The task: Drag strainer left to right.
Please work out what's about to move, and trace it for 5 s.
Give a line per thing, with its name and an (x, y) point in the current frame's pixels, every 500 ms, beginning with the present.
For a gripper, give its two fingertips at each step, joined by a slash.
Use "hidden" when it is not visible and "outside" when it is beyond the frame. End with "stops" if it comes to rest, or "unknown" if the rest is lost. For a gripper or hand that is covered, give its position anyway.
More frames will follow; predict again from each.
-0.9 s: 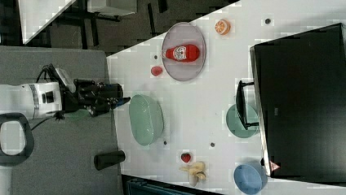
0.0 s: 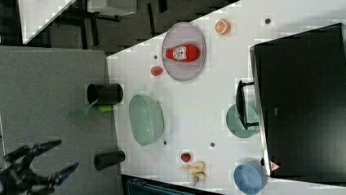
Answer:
green oval strainer: (146, 120) (146, 120) (146, 120) (146, 120) (147, 120) (148, 120) (158, 119) (170, 118) (183, 116) (194, 115) (204, 116)
robot gripper: (61, 141)/(78, 163) (102, 130)/(113, 146) (125, 123)/(132, 139) (142, 118)/(146, 136) (151, 114)/(154, 134) (151, 111)/(155, 131) (162, 108)/(166, 130) (175, 106)/(178, 129) (192, 104)/(194, 128) (205, 103)/(207, 129) (218, 103)/(219, 130)

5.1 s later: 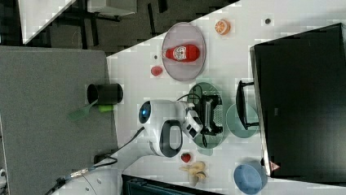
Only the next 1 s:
robot gripper: (221, 103)/(222, 130) (184, 105)/(190, 132) (147, 108)/(157, 133)

